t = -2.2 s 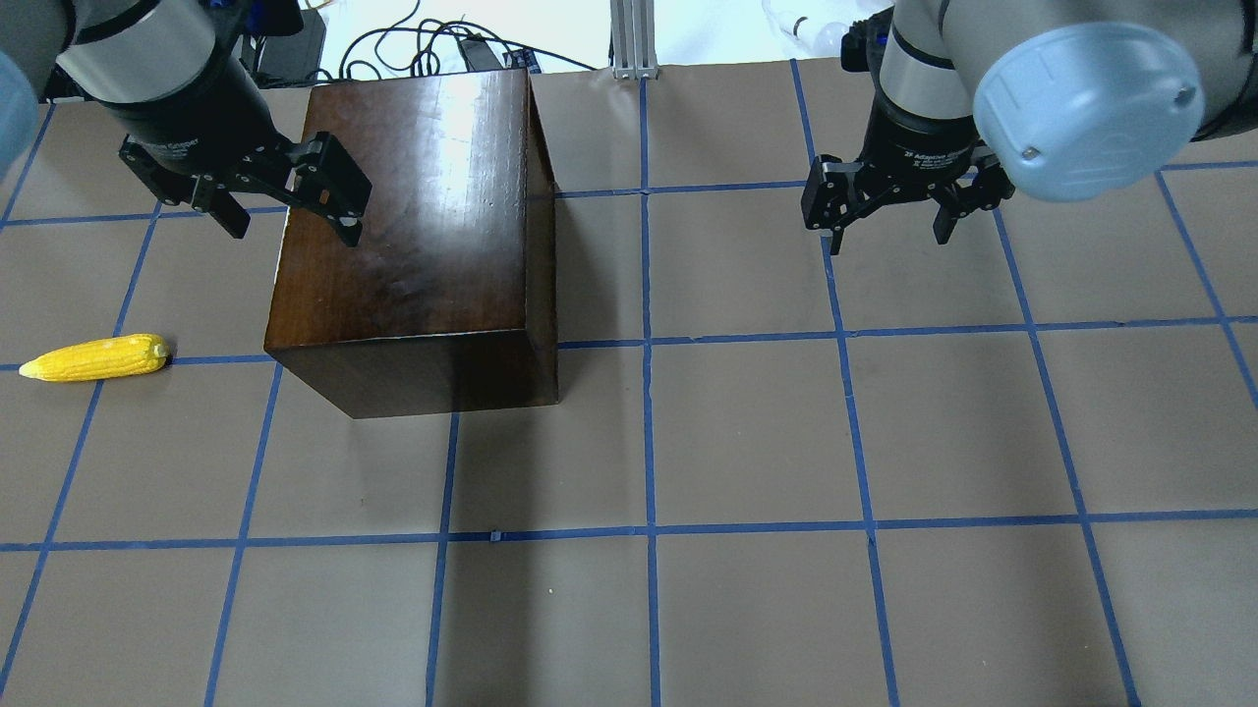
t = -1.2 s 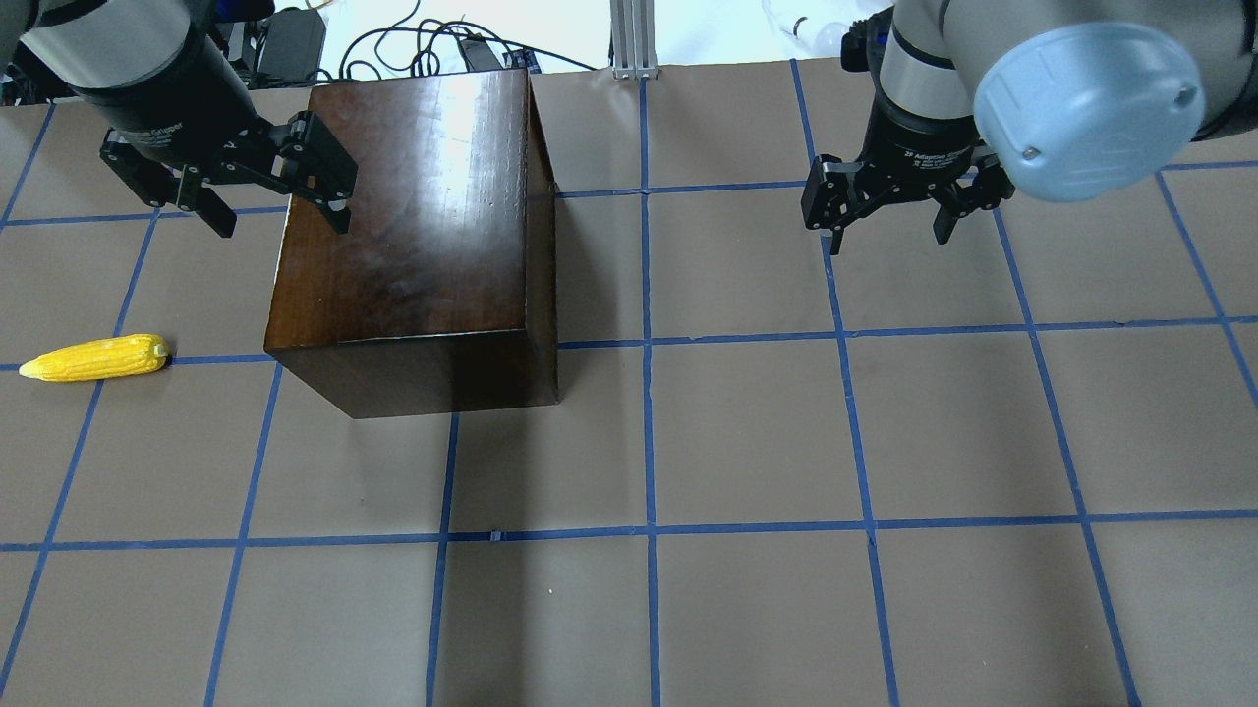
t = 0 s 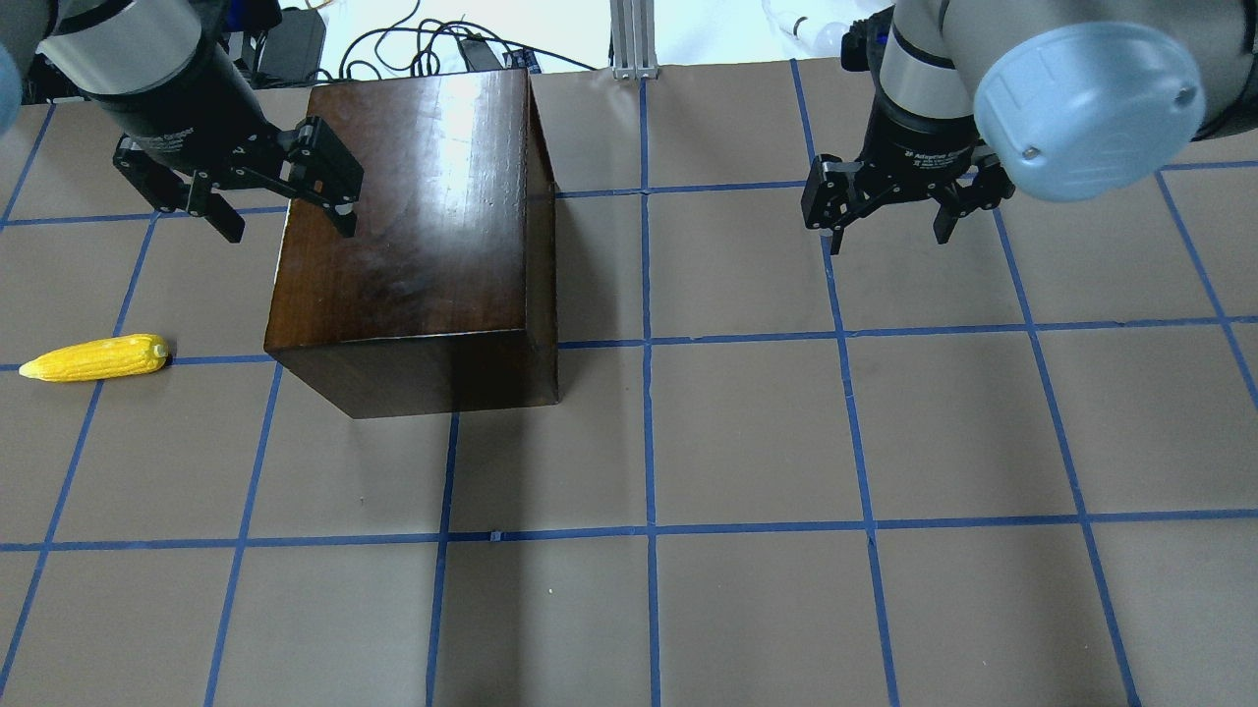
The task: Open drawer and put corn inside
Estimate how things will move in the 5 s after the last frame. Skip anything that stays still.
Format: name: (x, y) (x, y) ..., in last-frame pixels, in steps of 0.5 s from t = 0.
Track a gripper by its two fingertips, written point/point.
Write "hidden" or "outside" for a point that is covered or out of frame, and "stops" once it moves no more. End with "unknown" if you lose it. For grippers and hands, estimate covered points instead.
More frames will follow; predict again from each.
robot's left gripper: (243, 234)/(345, 228) (188, 232)/(281, 216) (155, 239)/(236, 220) (174, 245)/(242, 231) (193, 240)/(254, 235) (227, 243)/(282, 232) (237, 244)/(290, 230) (245, 246)/(297, 231) (254, 252)/(305, 236) (254, 254)/(305, 237) (239, 254)/(291, 236)

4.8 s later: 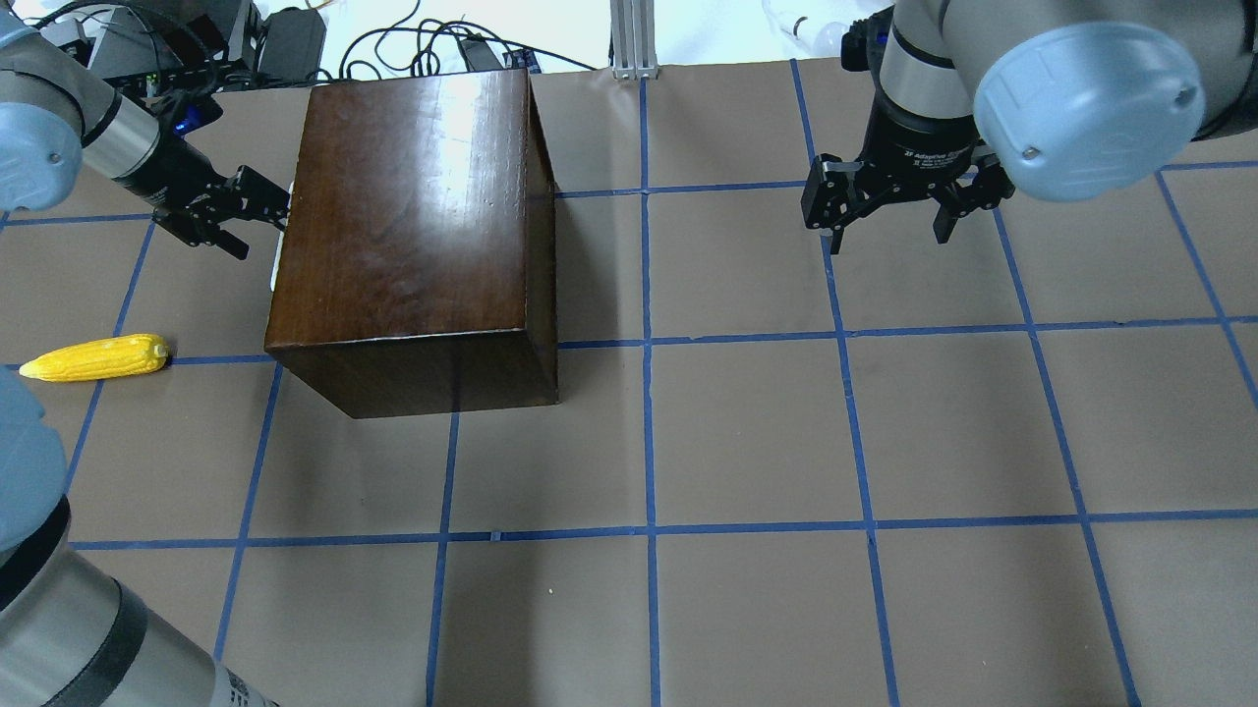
wooden drawer with white handle: (391, 238) (365, 240) (347, 242) (333, 243) (318, 245) stops
robot's left gripper: (250, 254)/(302, 236) (220, 259)/(273, 241) (203, 263)/(256, 245) (187, 266)/(242, 249) (163, 268)/(218, 250) (157, 264)/(212, 246) (148, 259)/(204, 242) (84, 254)/(149, 251) (35, 271)/(93, 291) (34, 293)/(68, 330) (45, 311)/(58, 362)

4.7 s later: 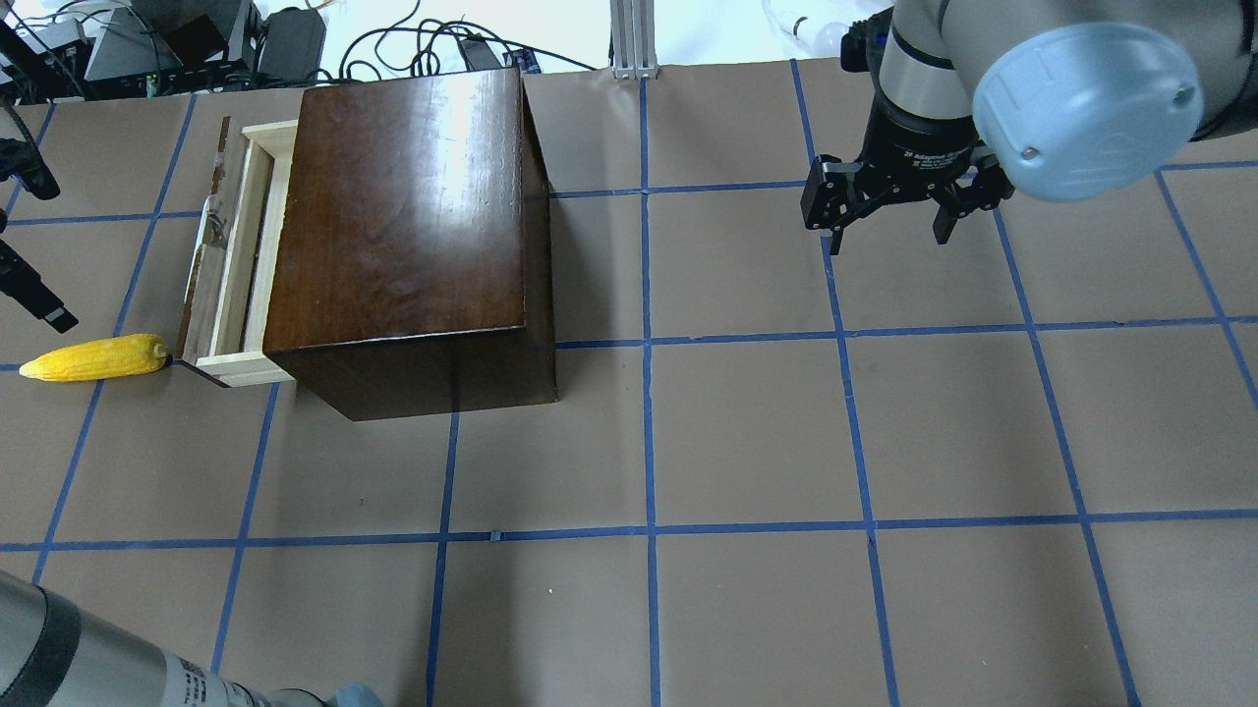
yellow corn cob: (96, 357) (96, 357) (96, 357) (96, 357) (96, 357) (97, 356) (98, 353) (88, 345) (68, 306) (42, 244) (54, 186)
robot's left gripper: (37, 299)/(64, 341) (45, 317)/(52, 371) (48, 329)/(44, 386) (71, 322)/(67, 381) (86, 328)/(84, 386) (99, 324)/(99, 381) (104, 338)/(104, 366) (100, 341)/(100, 356) (68, 317)/(71, 333) (26, 250)/(34, 264) (60, 169)/(75, 178)

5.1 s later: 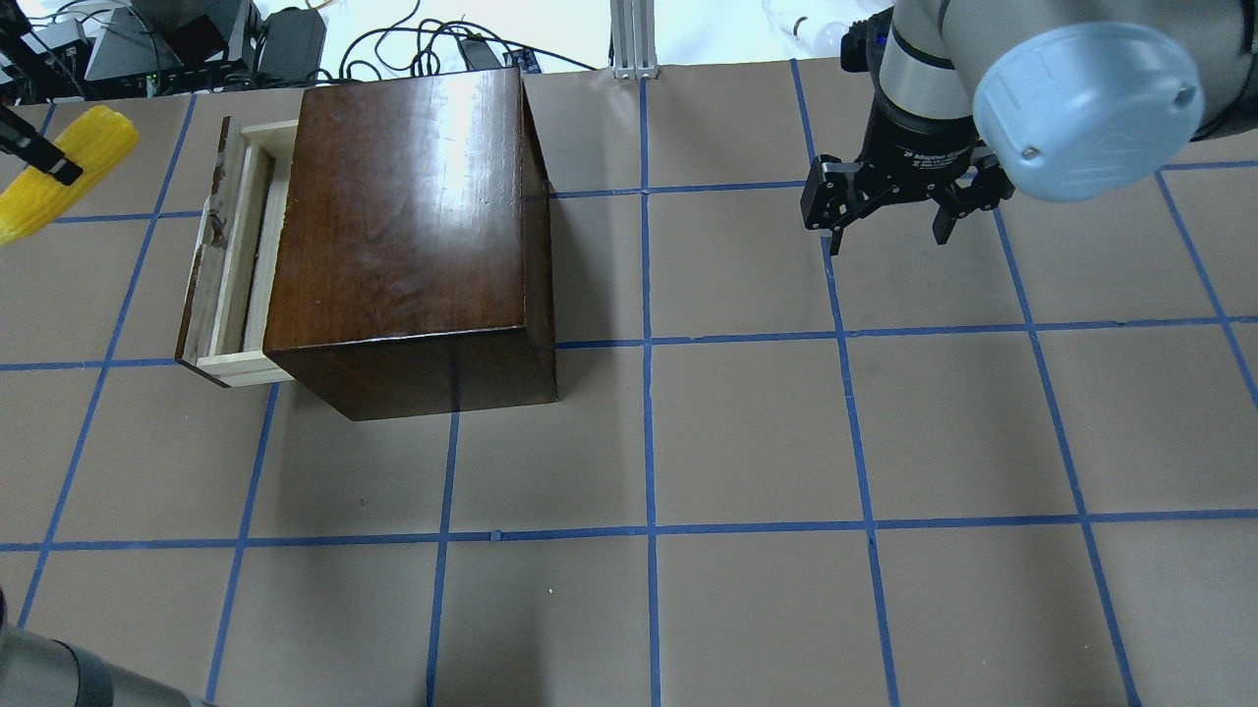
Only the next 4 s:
yellow corn cob: (59, 177) (140, 174) (206, 184) (235, 200) (259, 217) (271, 234) stops
robot's left gripper: (72, 163)/(88, 171) (154, 153)/(174, 154) (199, 178)/(218, 175) (231, 193)/(250, 190) (243, 197)/(266, 194) (206, 191)/(279, 181) (198, 166)/(277, 159) (278, 165)/(367, 171) (319, 217)/(419, 226)

